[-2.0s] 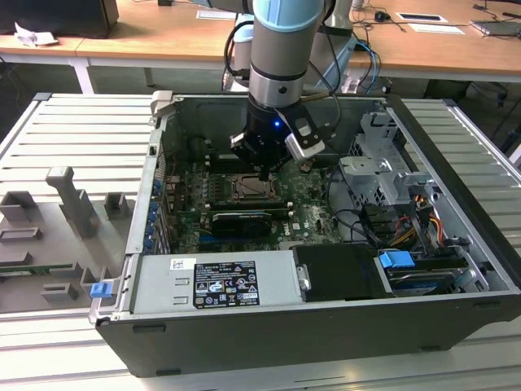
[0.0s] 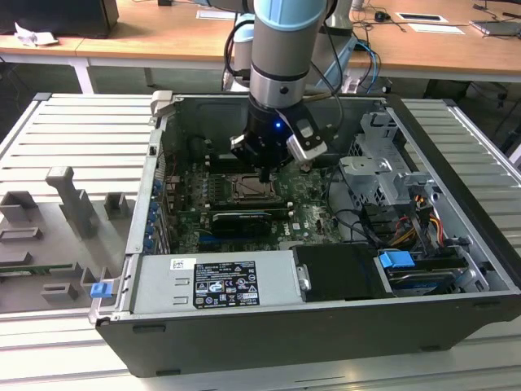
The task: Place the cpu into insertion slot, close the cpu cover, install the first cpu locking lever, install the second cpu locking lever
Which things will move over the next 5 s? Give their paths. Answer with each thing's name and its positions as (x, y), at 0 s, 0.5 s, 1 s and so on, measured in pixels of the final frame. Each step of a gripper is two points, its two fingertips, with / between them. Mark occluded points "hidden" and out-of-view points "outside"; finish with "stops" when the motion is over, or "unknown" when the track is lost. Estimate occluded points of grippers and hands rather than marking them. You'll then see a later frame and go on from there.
metal CPU locking lever: (252, 189) (252, 189) (252, 189) (252, 189) (252, 189) (251, 191) (250, 195) (249, 197) (249, 198) stops
gripper: (265, 182)/(264, 182) (265, 185)/(264, 185) (265, 187)/(264, 187) (265, 189)/(265, 189) (264, 194)/(263, 194) (257, 194)/(256, 194) (250, 196)/(249, 196) (250, 198)/(249, 198) (246, 200)/(246, 200) (242, 202)/(242, 202) (239, 202)/(239, 202)

